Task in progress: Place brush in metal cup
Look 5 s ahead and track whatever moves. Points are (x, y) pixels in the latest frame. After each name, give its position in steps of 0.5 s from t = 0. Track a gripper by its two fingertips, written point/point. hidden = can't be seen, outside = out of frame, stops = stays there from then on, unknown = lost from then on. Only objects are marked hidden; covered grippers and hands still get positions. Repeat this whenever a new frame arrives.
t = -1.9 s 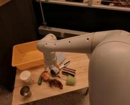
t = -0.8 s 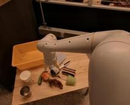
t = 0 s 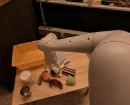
robot's right gripper: (46, 68)/(59, 67) (49, 62)/(61, 63) (52, 62)/(63, 65) (54, 62)/(64, 65) (55, 63)/(64, 67) (54, 63)/(64, 68) (54, 63)/(63, 69) (53, 63)/(61, 69) (52, 63)/(61, 69) (51, 64)/(60, 69) (52, 66)/(61, 71)

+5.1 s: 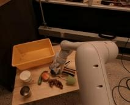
white dish brush with black bristles: (60, 68) (60, 68) (59, 67) (55, 63) (48, 65) (41, 70) (36, 73) (35, 75) (31, 81) (30, 83) (30, 84)
robot's right gripper: (52, 66)/(61, 72) (54, 69)/(57, 71) (55, 68)/(56, 68) (52, 62)/(53, 63) (45, 67)/(46, 67) (35, 71)/(36, 71) (34, 72)/(35, 72) (32, 75)/(33, 76) (29, 81)/(30, 81) (27, 83)/(29, 83) (27, 84)/(28, 84)

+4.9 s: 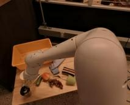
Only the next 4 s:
white dish brush with black bristles: (30, 84) (30, 84) (30, 85) (30, 85) (30, 85) (29, 85) (28, 86) stops
robot's right gripper: (27, 84)/(28, 84) (28, 84)/(29, 85) (27, 85)/(29, 85) (27, 85)/(29, 85) (25, 85)/(30, 86) (21, 83)/(35, 87) (21, 82)/(37, 87) stops

